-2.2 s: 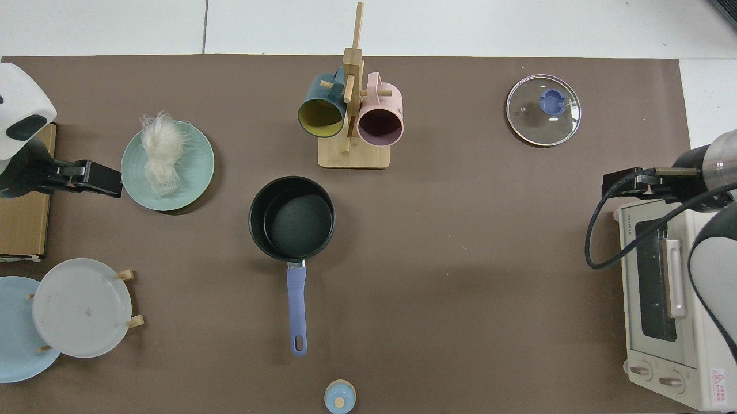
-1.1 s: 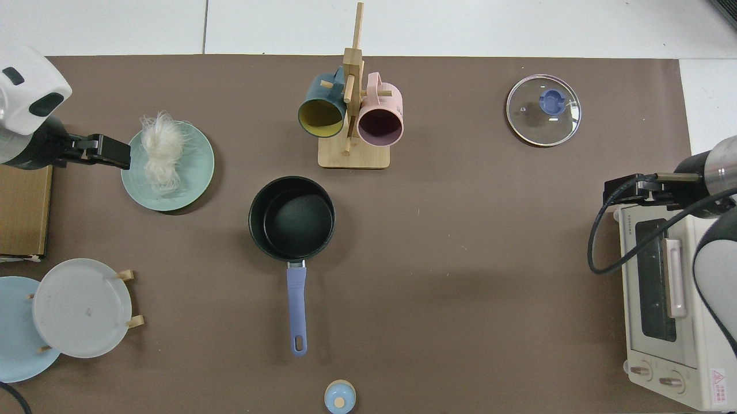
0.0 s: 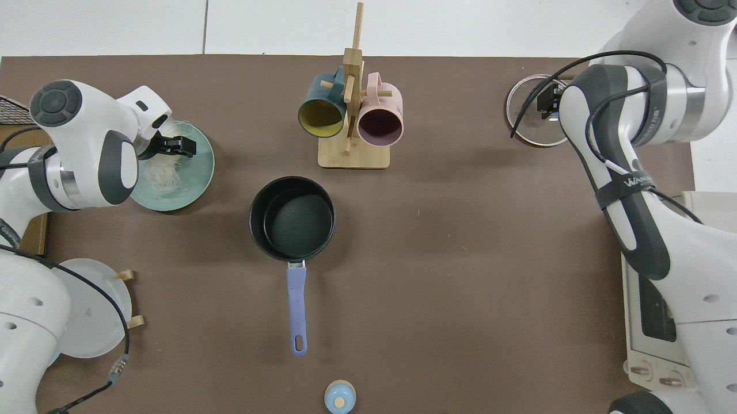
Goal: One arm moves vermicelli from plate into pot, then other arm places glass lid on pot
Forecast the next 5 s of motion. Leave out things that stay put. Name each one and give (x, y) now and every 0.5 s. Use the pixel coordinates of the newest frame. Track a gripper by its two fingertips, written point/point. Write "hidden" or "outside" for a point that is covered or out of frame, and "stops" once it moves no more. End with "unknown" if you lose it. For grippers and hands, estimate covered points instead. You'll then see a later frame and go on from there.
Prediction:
white vermicelli bundle: (164, 154) (162, 153) (146, 153) (122, 174) (185, 208) (275, 223) (295, 222) (297, 221) (297, 221) (297, 221) hidden
glass lid with blue knob: (544, 110) (544, 110) (544, 110) (544, 110) (544, 110) (547, 107) (595, 122) (615, 193) (549, 202) (439, 226) (341, 220)
robot's left gripper: (190, 153)/(151, 153) (187, 153)/(162, 153) (168, 142)/(149, 142) (138, 179)/(117, 179) (206, 202)/(186, 202) (286, 213)/(267, 215) (305, 209)/(288, 212) (313, 217)/(286, 221) (285, 196)/(236, 205) (161, 177)/(107, 175) (108, 188)/(48, 185)
robot's right gripper: (592, 117)/(547, 115) (589, 112)/(547, 112) (580, 114)/(540, 114) (578, 108)/(539, 108) (569, 109)/(540, 109) (567, 105)/(541, 105) (625, 118)/(593, 117) (646, 193)/(613, 193) (593, 202)/(559, 201) (457, 235)/(421, 233) (353, 219)/(320, 218)

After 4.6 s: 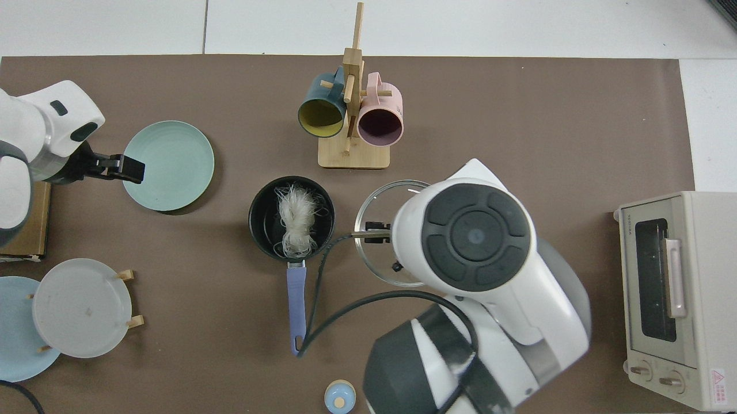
glass lid with blue knob: (407, 233) (319, 216) (298, 212) (296, 210) (296, 211) (300, 218) (302, 222) (297, 224) (291, 223) stops
robot's left gripper: (138, 178)/(84, 175) (101, 192)/(39, 189) (101, 200)/(38, 197) (107, 200)/(44, 198) (113, 201)/(53, 196) stops
robot's right gripper: (431, 235)/(395, 233) (334, 220)/(302, 219) (308, 210)/(278, 212) (310, 210)/(281, 213) (310, 212)/(281, 215) (314, 219)/(285, 223) (318, 223)/(289, 228) (311, 223)/(281, 228) (304, 224)/(275, 229) stops

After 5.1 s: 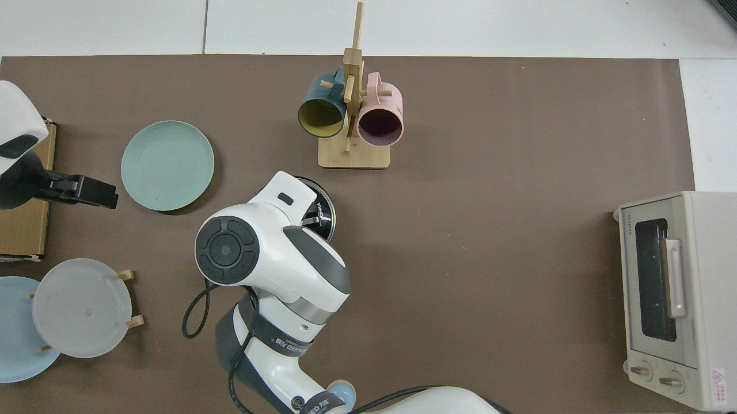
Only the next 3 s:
robot's right gripper: (305, 218)/(277, 223) (304, 217)/(276, 222) (315, 215)/(270, 223) (376, 197)/(321, 198) (548, 190)/(489, 187) (647, 180)/(588, 178) (632, 189)/(575, 187)

